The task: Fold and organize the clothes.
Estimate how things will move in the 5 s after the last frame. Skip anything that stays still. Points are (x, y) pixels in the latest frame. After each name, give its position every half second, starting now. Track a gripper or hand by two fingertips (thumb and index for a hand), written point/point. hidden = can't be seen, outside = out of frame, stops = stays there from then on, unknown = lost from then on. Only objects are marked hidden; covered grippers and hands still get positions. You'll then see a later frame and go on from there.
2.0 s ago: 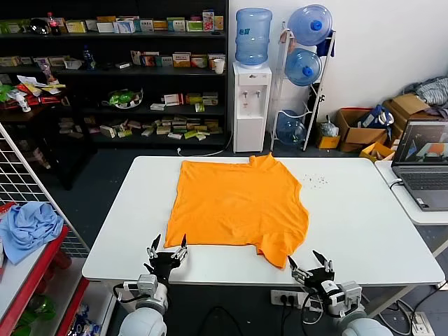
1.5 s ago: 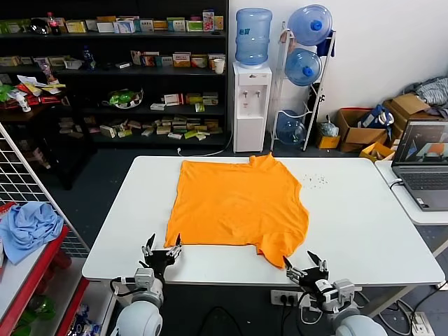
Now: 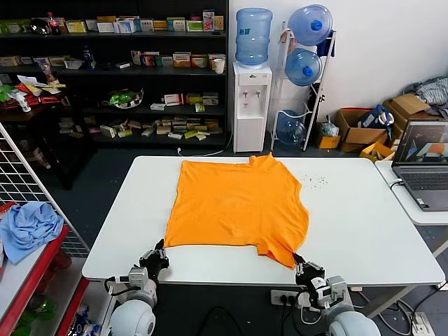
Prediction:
orange T-shirt: (239, 207) (243, 210) (244, 212) (244, 214) (245, 214) (246, 211) (246, 207) (246, 203) stops
robot's left gripper: (162, 239)/(163, 239) (163, 238)/(165, 238) (161, 244)/(176, 243) (169, 249)/(171, 249) (164, 248)/(166, 248) (172, 232)/(173, 233) (180, 217)/(181, 218) (180, 207)/(181, 207) (172, 212)/(186, 215) (167, 224)/(191, 226) (173, 228)/(184, 229)
robot's right gripper: (297, 254)/(295, 254) (303, 258)/(301, 259) (303, 261)/(300, 262) (305, 262)/(302, 263) (312, 260)/(310, 261) (316, 237)/(314, 238) (313, 219)/(311, 219) (306, 213)/(303, 213) (319, 223)/(301, 227) (326, 239)/(303, 245) (321, 245)/(312, 247)

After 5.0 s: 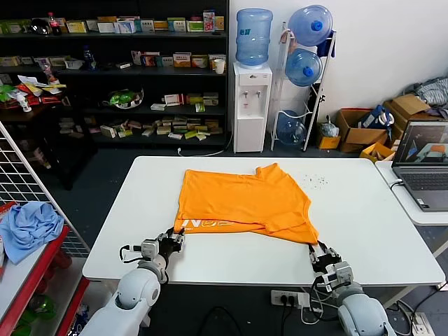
orange T-shirt: (246, 203) (244, 204) (241, 207) (240, 208) (241, 211) (244, 219) (247, 227) stops
robot's left gripper: (173, 228)/(184, 229) (177, 230)/(179, 230) (175, 236)/(177, 236) (175, 238)/(177, 238) (175, 238)/(177, 238) (172, 239)/(174, 239) (174, 255)/(176, 256) (168, 259)/(180, 262) (158, 239)/(184, 245) (164, 205)/(188, 210) (173, 187)/(195, 190)
robot's right gripper: (321, 245)/(312, 247) (322, 249)/(320, 249) (324, 244)/(321, 244) (322, 236)/(307, 239) (313, 242)/(311, 242) (323, 245)/(321, 246) (329, 259)/(327, 259) (334, 267)/(322, 271) (339, 242)/(312, 250) (330, 207)/(305, 210) (318, 189)/(296, 191)

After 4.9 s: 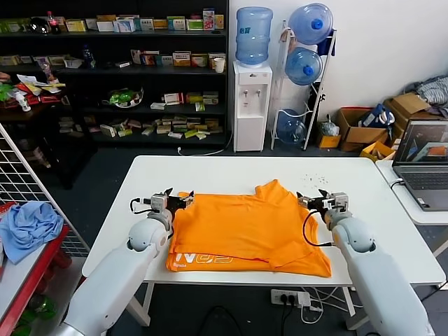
orange T-shirt: (248, 230) (248, 230) (246, 229) (244, 228) (244, 233) (245, 245) (247, 247) (247, 247) (247, 247) (215, 240) (183, 234)
white printed paper packet: (34, 84) (34, 84) (34, 84) (40, 76) (47, 64) (39, 58) (41, 50) (34, 53) (22, 53) (20, 56) (18, 59)
human hand on the right: outside (28, 74)/(34, 74) (44, 79)/(49, 80) (53, 77)/(57, 79) (49, 69)/(53, 73) (45, 66)/(49, 69) (42, 58)/(47, 62) (36, 60)/(42, 63) (26, 60)/(32, 63) (23, 63)/(29, 65) (20, 65)/(27, 68)
robot's left gripper: (172, 189)/(194, 192) (172, 190)/(193, 192) (175, 195)/(186, 196) (179, 197)/(180, 197) (173, 198)/(174, 198) (175, 227)/(177, 227) (169, 236)/(181, 238) (163, 246)/(183, 248) (176, 247)/(182, 248) (155, 235)/(157, 235) (114, 215)/(117, 216)
robot's right gripper: (321, 190)/(298, 193) (300, 190)/(281, 192) (288, 193)/(281, 194) (288, 191)/(286, 192) (302, 201)/(300, 201) (312, 236)/(310, 237) (320, 240)/(307, 244) (327, 237)/(301, 246) (327, 234)/(302, 242) (324, 225)/(297, 233) (323, 221)/(296, 229)

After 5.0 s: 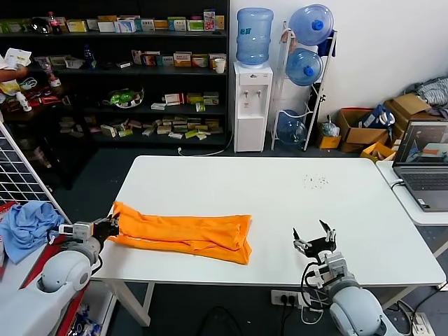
orange T-shirt: (183, 234) (196, 235) (209, 236) (212, 237) (211, 237) (211, 237) (211, 237) (208, 237) (166, 227) (110, 213) (68, 200)
white printed paper packet: (18, 59) (19, 60) (21, 61) (18, 73) (17, 82) stops
small white bottle: (23, 103) (23, 103) (23, 103) (23, 103) (23, 103) (25, 102) (30, 98) (31, 90) (39, 94) stops
human hand on the right: (20, 65)/(27, 68) (22, 65)/(28, 69) (23, 66)/(29, 69) (20, 65)/(25, 70) (31, 75)/(34, 81) (29, 99)/(34, 104) (36, 102)/(40, 107) (36, 95)/(40, 100) (41, 94)/(45, 99) (33, 104)/(38, 108) outside
robot's left gripper: (114, 215)/(117, 216) (162, 212)/(164, 212) (209, 216)/(212, 216) (220, 212)/(232, 211) (184, 217)/(208, 219) (164, 226)/(185, 229) (171, 231)/(187, 233) (178, 233)/(182, 233) (145, 222)/(147, 222) (86, 202)/(88, 203) (51, 181)/(53, 182)
robot's right gripper: (323, 221)/(296, 229) (323, 221)/(296, 228) (323, 221)/(297, 228) (322, 220)/(296, 226) (320, 223)/(294, 230) (321, 227)/(294, 234) (322, 226)/(295, 233) (321, 223)/(295, 231) (316, 224)/(289, 230) (309, 224)/(283, 231) (309, 223)/(283, 230)

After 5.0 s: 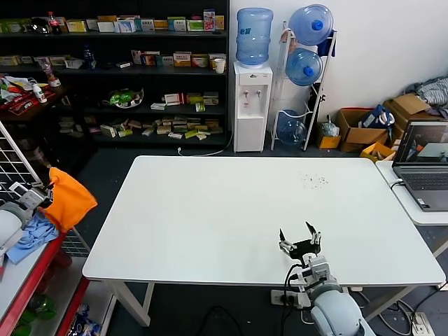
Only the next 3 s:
orange T-shirt: (68, 200) (92, 204) (126, 211) (160, 217) (200, 218) (216, 222) (218, 223)
robot's left gripper: (51, 181)/(53, 182) (76, 186)/(78, 188) (125, 201)/(127, 202) (174, 213)/(176, 214) (224, 211)/(226, 211) (236, 202)/(250, 199) (188, 205)/(213, 208)
robot's right gripper: (309, 223)/(283, 230) (307, 226)/(280, 233) (310, 227)/(283, 234) (316, 228)/(289, 235) (324, 224)/(296, 231) (327, 221)/(299, 227) (332, 219)/(303, 224)

